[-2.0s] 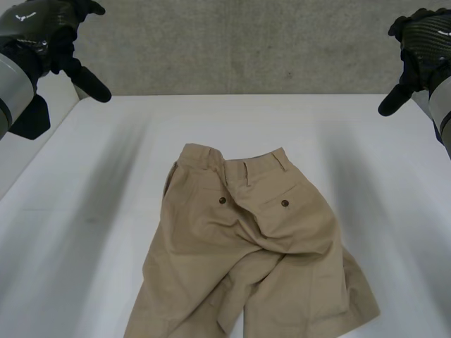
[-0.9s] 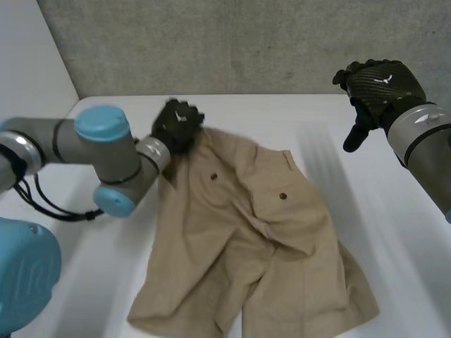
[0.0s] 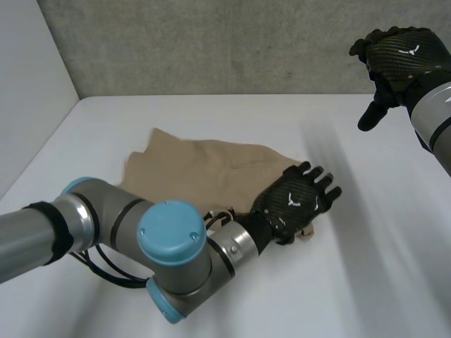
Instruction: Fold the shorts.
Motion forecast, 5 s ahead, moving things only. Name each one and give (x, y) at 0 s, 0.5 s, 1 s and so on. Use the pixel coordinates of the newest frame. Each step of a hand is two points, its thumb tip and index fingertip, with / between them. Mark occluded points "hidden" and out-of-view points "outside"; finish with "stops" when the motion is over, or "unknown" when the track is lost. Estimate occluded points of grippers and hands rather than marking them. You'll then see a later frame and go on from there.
khaki shorts: (211, 186) (229, 186) (233, 179) (237, 172) (242, 167) (257, 172) (271, 176) (273, 179) (274, 182) (267, 151) (253, 99)
left gloved robot hand: (296, 236)/(338, 191) (214, 143)/(245, 68) (176, 143)/(200, 86) (138, 143)/(155, 104) (114, 150)/(125, 125) (147, 187)/(157, 159) (180, 224)/(189, 192) (193, 210)/(202, 185) (207, 197)/(215, 178) outside outside
right gloved robot hand: (363, 127)/(352, 53) (353, 163)/(330, 96) (336, 165)/(314, 111) (318, 167)/(299, 127) (309, 166)/(292, 138) (332, 152)/(321, 133) (356, 137)/(350, 127) (356, 143)/(350, 133) (357, 150)/(351, 138) outside outside

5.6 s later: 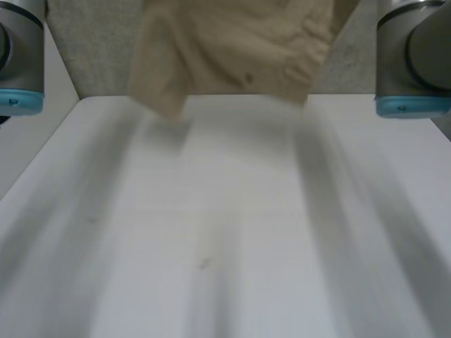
khaki shorts: (236, 35) (232, 150) (228, 182) (230, 195) (231, 197) (231, 197) (233, 194) (233, 192) (230, 186) (204, 144) (180, 221)
left gloved robot hand: outside (144, 199)/(146, 184) (139, 194)/(141, 178) (143, 193)/(152, 153) (134, 249)/(149, 207) (129, 264)/(148, 219) (134, 248)/(147, 219) (132, 229)/(140, 211) (129, 225)/(136, 206) (80, 105)/(84, 83) (116, 138)/(122, 123)
right gloved robot hand: outside (309, 204)/(295, 184) (314, 207)/(303, 183) (329, 204)/(315, 157) (329, 211)/(314, 160) (323, 223)/(309, 174) (323, 228)/(308, 180) (325, 225)/(310, 179) (321, 223)/(310, 199) (373, 79)/(365, 54) (321, 178)/(308, 143)

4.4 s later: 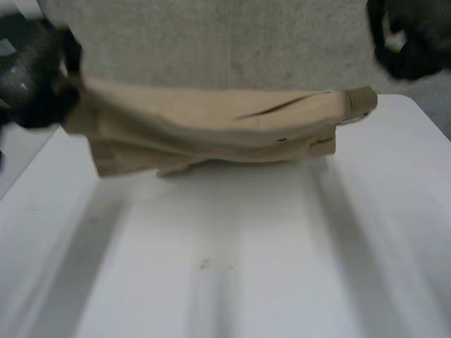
khaki shorts: (210, 125) (180, 222) (179, 220) (178, 219) (178, 217) (178, 215) (178, 214) (191, 187) (223, 119) (243, 187) (243, 39)
left gloved robot hand: (71, 97)/(75, 73) (115, 139)/(121, 125) (123, 133)/(127, 118) (124, 133)/(128, 118) (124, 132)/(127, 118) (123, 135)/(127, 120) (123, 138)/(126, 123) (103, 111)/(107, 96) (54, 43)/(61, 28) (111, 103)/(114, 83) outside
right gloved robot hand: (384, 60)/(377, 37) (330, 157)/(318, 126) (285, 263)/(269, 211) (225, 297)/(215, 245) (224, 286)/(216, 272) (223, 294)/(216, 270) (219, 310)/(213, 262) (224, 303)/(221, 264) outside (354, 104)/(340, 76) outside

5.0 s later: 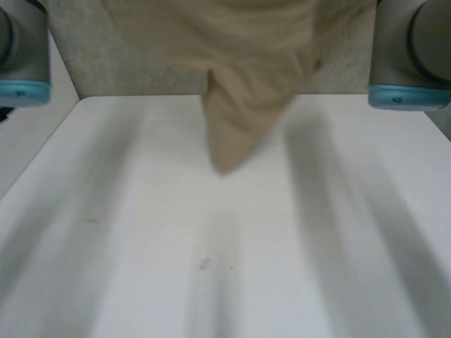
khaki shorts: (243, 39) (225, 144) (226, 167) (227, 189) (229, 200) (236, 192) (242, 185) (243, 183) (243, 182) (304, 199) (264, 197)
left gloved robot hand: outside (129, 146)/(133, 130) (134, 159)/(142, 139) (140, 171)/(151, 148) (146, 168)/(159, 137) (153, 142)/(166, 94) (160, 116)/(173, 51) (158, 185)/(166, 121) (157, 204)/(163, 140) (154, 204)/(159, 139) (154, 204)/(158, 138)
right gloved robot hand: outside (310, 158)/(300, 134) (313, 175)/(300, 151) (315, 191)/(300, 168) (322, 192)/(307, 164) (335, 171)/(325, 128) (348, 149)/(342, 92) (340, 209)/(335, 161) (340, 215)/(335, 195) (431, 195)/(422, 176) (227, 204)/(211, 187)

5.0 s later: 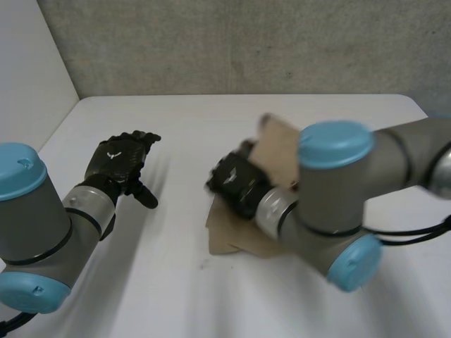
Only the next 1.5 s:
khaki shorts: (264, 197) (258, 202) (256, 206) (256, 208)
left gloved robot hand: (154, 204)/(158, 138) (210, 164)/(220, 94) (229, 180)/(239, 119) (225, 223)/(231, 175)
right gloved robot hand: (227, 204)/(211, 187) (280, 181)/(268, 133) (297, 196)/(285, 141) (292, 227)/(278, 180)

